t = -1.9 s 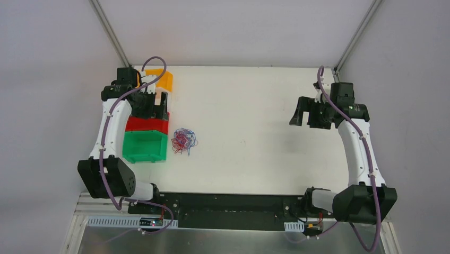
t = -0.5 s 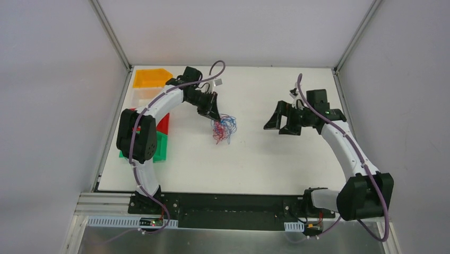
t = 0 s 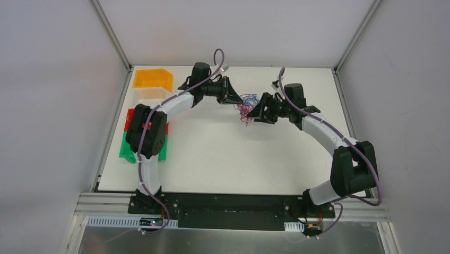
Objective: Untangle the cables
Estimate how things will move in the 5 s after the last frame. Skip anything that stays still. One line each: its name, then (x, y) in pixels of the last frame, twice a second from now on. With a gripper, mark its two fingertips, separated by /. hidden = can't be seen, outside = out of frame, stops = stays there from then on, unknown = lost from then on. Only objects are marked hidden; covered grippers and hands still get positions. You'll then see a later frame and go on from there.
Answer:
blue cable: (248, 103) (241, 105) (215, 116) (216, 103) (217, 120) (220, 129) (221, 130) (221, 130) (222, 130) (221, 130) (214, 104)
blue cable: (249, 103) (248, 105) (229, 118) (229, 107) (222, 122) (224, 131) (225, 132) (225, 132) (225, 132) (225, 132) (216, 105)
white cable: (248, 108) (259, 111) (279, 125) (288, 114) (292, 121) (295, 126) (287, 126) (275, 125) (276, 126) (285, 130) (288, 131)
red cable: (245, 111) (248, 115) (236, 125) (240, 120) (245, 125) (250, 125) (251, 125) (249, 126) (249, 127) (249, 122) (231, 91)
red cable: (245, 112) (254, 114) (263, 126) (269, 114) (271, 121) (274, 125) (270, 126) (264, 128) (262, 129) (265, 125) (243, 95)
red cable: (246, 111) (259, 114) (281, 127) (288, 116) (287, 124) (288, 129) (280, 129) (268, 128) (263, 128) (259, 122) (237, 91)
blue cable: (250, 106) (257, 108) (275, 123) (284, 113) (288, 121) (292, 126) (285, 125) (274, 126) (272, 128) (271, 122) (247, 92)
robot's left gripper: (244, 102)/(244, 101) (224, 103)/(224, 103) (198, 112)/(198, 112) (202, 107)/(202, 107) (199, 104)/(204, 103) (209, 114)/(220, 115) (252, 115)/(261, 115) (262, 117)/(272, 117) (264, 121)/(272, 121) (263, 116)/(263, 116) (223, 57)/(223, 57)
robot's right gripper: (247, 116)/(253, 119) (279, 117)/(279, 117) (300, 126)/(300, 126) (307, 119)/(307, 119) (312, 112)/(313, 112) (294, 126)/(305, 131) (295, 124)/(299, 127) (275, 116)/(275, 116) (285, 125)/(285, 125) (308, 131)/(308, 131) (326, 152)/(326, 152)

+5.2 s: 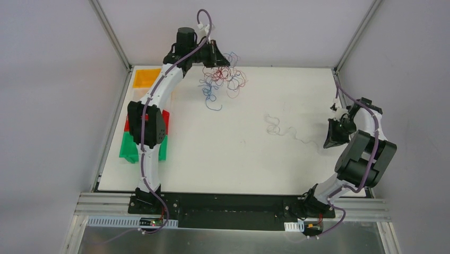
blue cable: (210, 90) (216, 98) (226, 102) (222, 104) (224, 105) (222, 101) (220, 98) (208, 70) (205, 55) (218, 73) (224, 52)
blue cable: (210, 90) (216, 98) (226, 102) (226, 105) (228, 105) (228, 106) (228, 107) (214, 93) (205, 86) (211, 99) (226, 105)
white cable: (288, 131) (284, 126) stops
red cable: (221, 74) (232, 105) (219, 145) stops
red cable: (231, 79) (238, 115) (220, 152) stops
red cable: (225, 75) (234, 106) (220, 142) (221, 141) stops
blue cable: (234, 76) (240, 110) (224, 149) stops
robot's left gripper: (230, 63)/(231, 63) (238, 95)/(238, 95) (227, 135)/(229, 138) (199, 105)/(208, 106) (210, 102)/(219, 101) (219, 109)/(221, 108) (210, 92)/(210, 92) (196, 53)/(197, 53) (218, 49)/(218, 49) (231, 63)/(231, 63) (233, 48)/(233, 48)
robot's right gripper: (324, 146)/(324, 146) (322, 112)/(322, 112) (322, 83)/(328, 86) (285, 110)/(297, 114) (243, 97)/(255, 101) (228, 100)/(234, 101) (250, 105)/(250, 105) (272, 105)/(273, 105) (252, 86)/(265, 86) (240, 100)/(252, 99) (212, 88)/(220, 84)

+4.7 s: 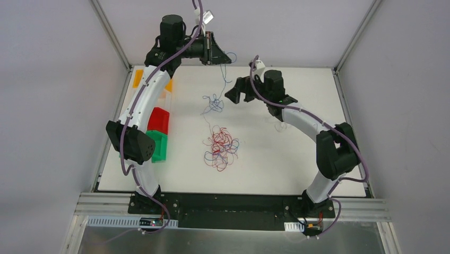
blue cable: (223, 81) (225, 32) (210, 32) (201, 69) (201, 100) (201, 107) stops
blue cable: (214, 105) (235, 105) (252, 106) (265, 100) (267, 94) (269, 91) (286, 78) (291, 84) (289, 91) stops
robot's left gripper: (231, 59)/(232, 59) (227, 23)/(227, 23) outside (207, 62)/(207, 62) (205, 91)/(216, 92) (243, 105)/(248, 108) (224, 113)/(225, 113) (218, 118)/(219, 118) (201, 116)/(210, 117) (202, 146)/(211, 146) (211, 152)/(212, 152)
robot's right gripper: (225, 95)/(238, 90) (223, 93)/(226, 92) (249, 101)/(252, 101) (263, 90)/(263, 90) (262, 88)/(262, 88) (260, 85)/(260, 85) (279, 77)/(279, 77) (288, 66)/(295, 69) (281, 81)/(294, 84) (236, 139)/(247, 139) (230, 147)/(232, 147)

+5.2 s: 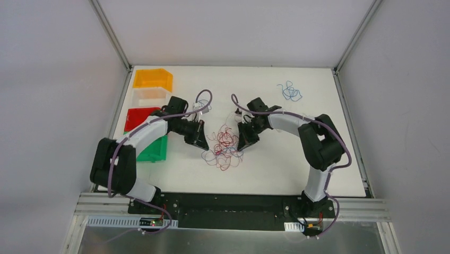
red cable: (223, 148) (235, 158) (237, 159) (238, 159) (238, 159) (226, 130) (209, 98) (180, 51) (201, 99) (216, 156) (217, 156)
red cable: (224, 151) (238, 156) (240, 155) (243, 155) (245, 156) (257, 147) (250, 134) (253, 155) (251, 159) stops
red cable: (227, 140) (249, 145) (252, 140) (256, 140) (263, 143) (278, 149) (283, 152) (285, 153) (282, 149) stops
blue cable: (226, 153) (261, 157) (259, 149) (261, 147) (270, 149) (293, 157) (298, 162) (300, 158) (294, 148) stops
robot's left gripper: (208, 147)/(209, 147) (185, 92)/(186, 92) (205, 116)/(213, 122) (237, 145)/(246, 147) (237, 147)/(237, 147) (212, 107)/(213, 107) (194, 66)/(194, 66) (174, 33)/(175, 33) (197, 88)/(197, 88) (195, 107)/(206, 113) (193, 101)/(207, 105)
robot's right gripper: (238, 149)/(238, 149) (268, 159)/(268, 159) (266, 144)/(266, 144) (267, 147)/(267, 147) (281, 148)/(281, 148) (304, 161)/(304, 161) (307, 166)/(307, 166) (310, 160)/(310, 160) (298, 146)/(303, 143) (288, 110)/(302, 108) (281, 92)/(298, 90)

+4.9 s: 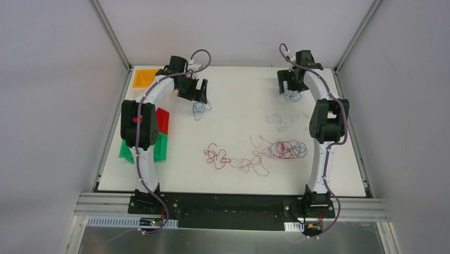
blue cable: (201, 107) (200, 109) (158, 65) (152, 68) (153, 79) hidden (153, 82) (153, 82) (153, 82) (153, 82) hidden
blue cable: (290, 91) (292, 93) (283, 92) (263, 88) (241, 83) (223, 92) (223, 106) (204, 102) (180, 92) (155, 81) hidden
robot's left gripper: (193, 99)/(207, 102) (197, 109)/(199, 109) (159, 64)/(160, 64) (143, 69)/(144, 69) (151, 69)/(164, 66) (207, 91)/(213, 101) (218, 110)/(220, 115) (198, 95)/(198, 95) (148, 73)/(148, 73) (143, 80)/(154, 82) (190, 83)/(200, 88)
robot's right gripper: (281, 93)/(298, 91) (285, 94)/(294, 93) (285, 96)/(285, 96) (271, 89)/(271, 89) (248, 83)/(248, 83) (226, 94)/(226, 94) (221, 109)/(221, 109) (231, 96)/(236, 100) (256, 91)/(267, 95) (274, 114)/(286, 114) (293, 120)/(308, 118)

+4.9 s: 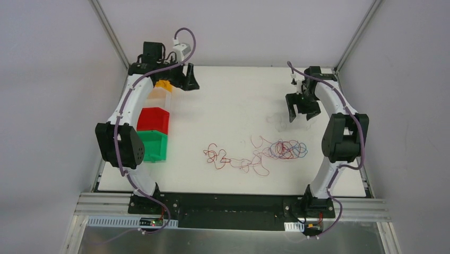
white cable: (287, 122) (287, 122) (284, 125) (277, 124) (246, 109) (235, 116) (235, 118) (196, 95) (166, 88) (154, 95) (150, 98)
robot's left gripper: (187, 81)/(198, 86) (188, 89)/(199, 92) (185, 86)/(197, 89) (188, 91)/(200, 93) (209, 80)/(216, 85) (228, 99)/(231, 106) (231, 111)/(231, 112) (194, 87)/(194, 88) (147, 79)/(147, 80) (138, 94)/(147, 96) (166, 90)/(176, 95)
robot's right gripper: (291, 121)/(307, 119) (288, 113)/(305, 113) (275, 127)/(290, 126) (271, 118)/(271, 118) (240, 100)/(240, 100) (233, 111)/(233, 111) (231, 110)/(231, 110) (236, 104)/(243, 97) (242, 107)/(252, 101) (249, 112)/(260, 106) (262, 132)/(272, 128)

